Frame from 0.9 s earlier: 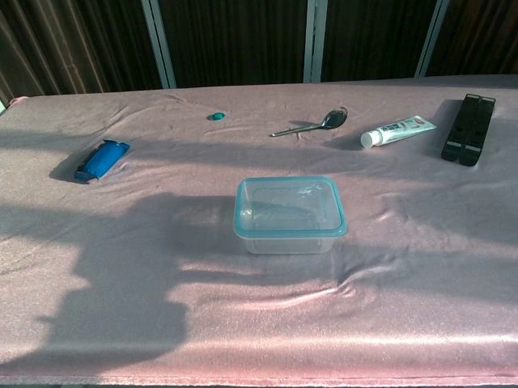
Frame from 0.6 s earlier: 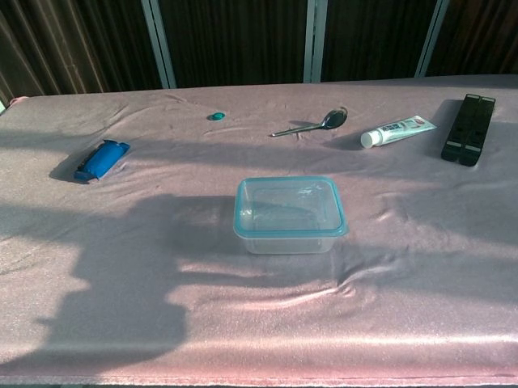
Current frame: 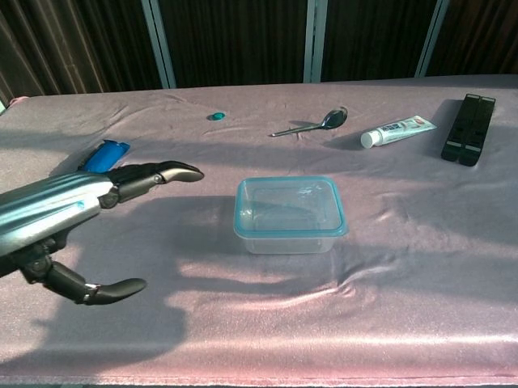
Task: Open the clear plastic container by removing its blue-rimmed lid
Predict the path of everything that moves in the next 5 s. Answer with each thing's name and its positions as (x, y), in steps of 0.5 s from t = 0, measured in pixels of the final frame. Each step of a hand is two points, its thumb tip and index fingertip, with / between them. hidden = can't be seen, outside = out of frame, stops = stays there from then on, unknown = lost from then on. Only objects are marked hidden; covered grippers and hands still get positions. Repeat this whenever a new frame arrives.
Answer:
blue-rimmed lid: (290, 206) (290, 206) (291, 205) (290, 205) (302, 210) (305, 201) (304, 202) (299, 206) (294, 205) stops
clear plastic container: (289, 216) (289, 216) (290, 214) (290, 214) (301, 219) (303, 210) (302, 211) (298, 214) (293, 214) stops
left robot hand: (146, 283)/(203, 175) (271, 242)/(308, 158) (267, 242)/(302, 168) (267, 240)/(298, 170) (277, 246)/(308, 173) (279, 238)/(310, 162) (278, 239)/(309, 161) (274, 241)/(304, 165) (269, 242)/(298, 166) (266, 242)/(295, 167) (265, 242)/(293, 167)
right robot hand: outside outside outside outside (516, 238)/(499, 145) (471, 249)/(428, 166) (395, 249)/(357, 201) (357, 245)/(336, 222) (343, 243)/(329, 225) (335, 241)/(327, 226) (332, 238)/(328, 225)

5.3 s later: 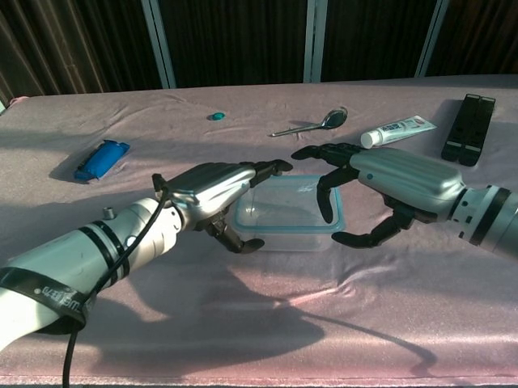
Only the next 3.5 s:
blue-rimmed lid: (289, 204) (289, 203) (291, 200) (293, 197) (291, 194) (291, 186) (329, 154) (379, 179)
clear plastic container: (288, 213) (288, 213) (289, 215) (290, 215) (289, 213) (290, 221) (282, 242) (282, 240)
left robot hand: (264, 242)/(292, 167) (263, 244)/(291, 169) (262, 245)/(292, 171) (262, 244)/(292, 168) (261, 237)/(288, 157) (250, 223)/(279, 140) (198, 192)/(223, 110) (141, 203)/(168, 120)
right robot hand: (332, 236)/(329, 222) (333, 231)/(331, 216) (332, 220)/(328, 205) (327, 211)/(324, 196) (325, 208)/(325, 197) (318, 194)/(329, 186) (352, 161)/(365, 154) (401, 189)/(371, 157)

